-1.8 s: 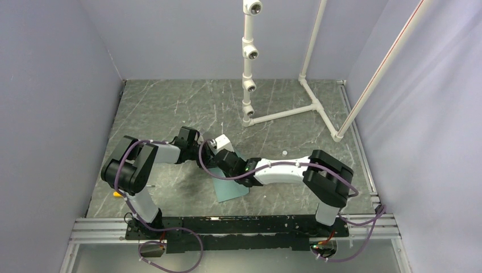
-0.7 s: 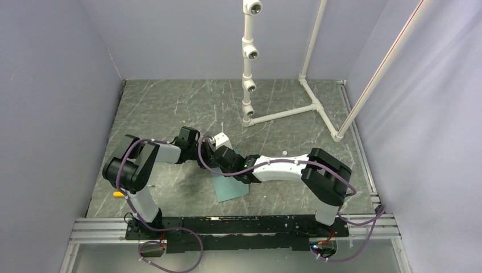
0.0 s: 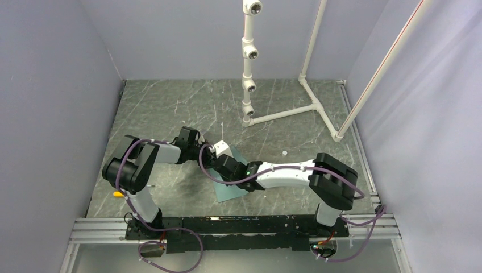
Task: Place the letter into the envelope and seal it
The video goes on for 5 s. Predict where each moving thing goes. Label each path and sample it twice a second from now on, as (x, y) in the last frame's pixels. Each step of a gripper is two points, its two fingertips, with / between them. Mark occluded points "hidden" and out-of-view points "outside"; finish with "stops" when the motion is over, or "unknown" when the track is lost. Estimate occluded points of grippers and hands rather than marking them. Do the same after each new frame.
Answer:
green and white glue stick: hidden hidden hidden hidden (254, 152) (257, 149) (256, 140) (253, 129) stops
robot's left gripper: (223, 166)/(223, 166) (223, 166)/(223, 166) (223, 166)/(223, 166) (223, 165)/(223, 165) (217, 164)/(222, 161) (205, 151)/(215, 147) (206, 156)/(217, 151) (209, 160)/(218, 156) (212, 163)/(215, 161) stops
robot's right gripper: (225, 175)/(228, 172) (223, 168)/(227, 165) (225, 177)/(229, 174) (231, 166)/(235, 163) (255, 152)/(258, 152) (256, 145)/(258, 147) (254, 138)/(255, 142) (256, 133)/(261, 140) (252, 157)/(253, 158) (240, 165)/(241, 165) (232, 169)/(233, 170)

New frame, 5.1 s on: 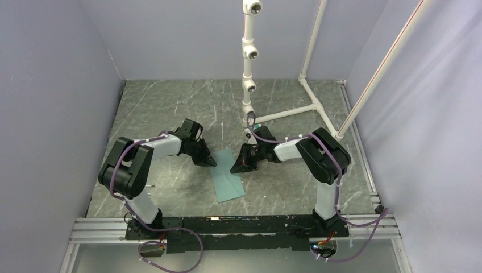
robot's right gripper: (231, 171)/(231, 172) (226, 172)/(227, 172) (224, 170)/(225, 171) (225, 179)/(225, 179) (231, 186)/(231, 186) (228, 170)/(229, 170) (225, 168)/(227, 167) (226, 172)/(228, 171) (225, 173)/(226, 173) (233, 182)/(234, 182) (233, 182)/(234, 182)

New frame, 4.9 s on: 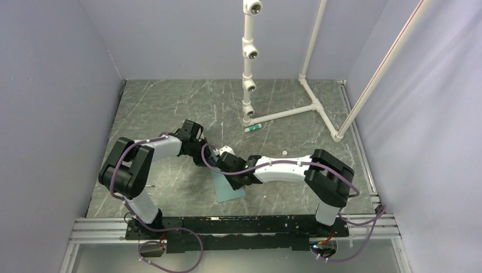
green and white glue stick: (253, 128) (253, 128) (253, 128) (253, 128) (253, 128) (253, 128) (253, 128) (253, 128) (255, 130) (259, 131) (262, 135)
robot's left gripper: (216, 166)/(216, 166) (216, 166)/(216, 166) (216, 166)/(216, 166) (217, 165)/(217, 165) (202, 137)/(211, 134) (200, 138)/(216, 134) (204, 141)/(219, 137) (203, 141)/(219, 138) (201, 142)/(217, 139) (198, 143)/(215, 139) (194, 143)/(212, 140)
robot's right gripper: (235, 184)/(235, 183) (227, 173)/(227, 173) (228, 161)/(228, 161) (230, 156)/(231, 156) (263, 152)/(271, 152) (267, 135)/(276, 137) (257, 127)/(263, 131) (257, 124)/(263, 130) (257, 126)/(263, 130) (260, 128)/(264, 130) (263, 132)/(267, 133)

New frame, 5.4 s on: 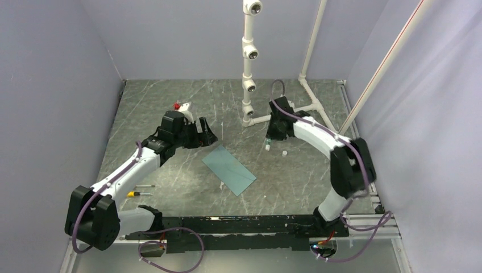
green and white glue stick: (268, 142) (255, 128) (248, 126) (243, 126) (241, 128) (240, 129) (237, 129) (235, 134) (233, 138) (233, 131) (234, 125)
robot's left gripper: (200, 140)/(216, 138) (238, 127)/(244, 130) (246, 124)/(249, 126) (248, 126)/(248, 126) (244, 130)/(245, 131) (243, 131)/(244, 132) (244, 131)/(245, 132) (236, 134)/(237, 136) (235, 144)/(235, 146) (235, 131)/(236, 133) (237, 124)/(238, 126)
robot's right gripper: (268, 137)/(272, 138) (254, 118)/(256, 118) (244, 115)/(246, 116) (240, 114)/(245, 116) (233, 115)/(242, 116) (236, 118)/(238, 118) (237, 117)/(239, 117) (237, 115)/(248, 117) (236, 134)/(240, 126) (230, 115)/(234, 115) (231, 112)/(235, 112)

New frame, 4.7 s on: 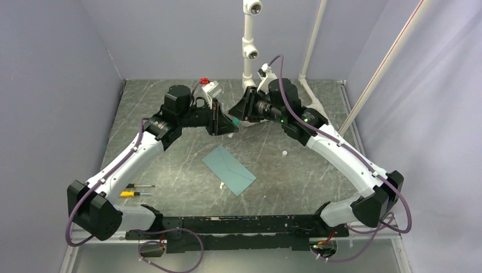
green and white glue stick: (234, 126) (234, 124) (236, 127) (235, 123) (233, 122) (233, 125) (234, 122) (232, 115) (231, 115) (231, 116) (233, 129)
robot's left gripper: (237, 127)/(238, 128) (238, 124)/(239, 126) (239, 135)/(239, 136) (237, 122)/(238, 124) (237, 120)/(238, 121) (238, 126)/(238, 128) (239, 122)/(239, 124) (235, 113)/(236, 114) (234, 115)/(236, 116) (234, 114)/(236, 115) (237, 131)/(237, 134)
robot's right gripper: (229, 112)/(235, 112) (233, 111)/(236, 111) (232, 123)/(233, 120) (232, 92)/(246, 94) (229, 104)/(233, 105) (227, 112)/(228, 111) (226, 109)/(231, 102) (226, 103)/(236, 103) (226, 98)/(232, 99) (228, 103)/(229, 103) (234, 124)/(233, 121)

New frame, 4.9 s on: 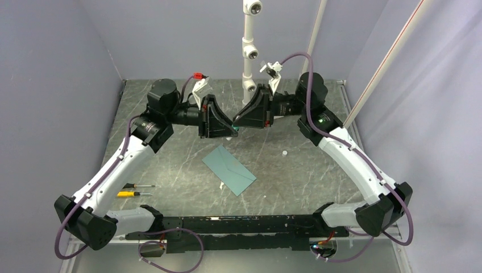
green and white glue stick: (233, 130) (233, 120) (232, 116) (231, 120) (233, 129) (233, 122) (232, 123) (232, 122) (233, 127) (235, 131) (236, 118)
robot's left gripper: (238, 130)/(238, 132) (235, 121)/(237, 123) (234, 114)/(236, 115) (235, 120)/(236, 122) (238, 129)/(238, 132) (236, 123)/(237, 125) (235, 123)/(236, 124) (234, 122)/(236, 123) (237, 126)/(238, 128) (238, 135)/(237, 137) (240, 117)/(240, 119)
robot's right gripper: (233, 122)/(233, 120) (229, 101)/(238, 100) (229, 99)/(233, 101) (226, 106)/(227, 105) (223, 114)/(227, 105) (224, 102)/(233, 103) (222, 106)/(228, 107) (222, 109)/(227, 110) (226, 113)/(228, 112) (230, 128)/(228, 117) (228, 105)/(232, 104)

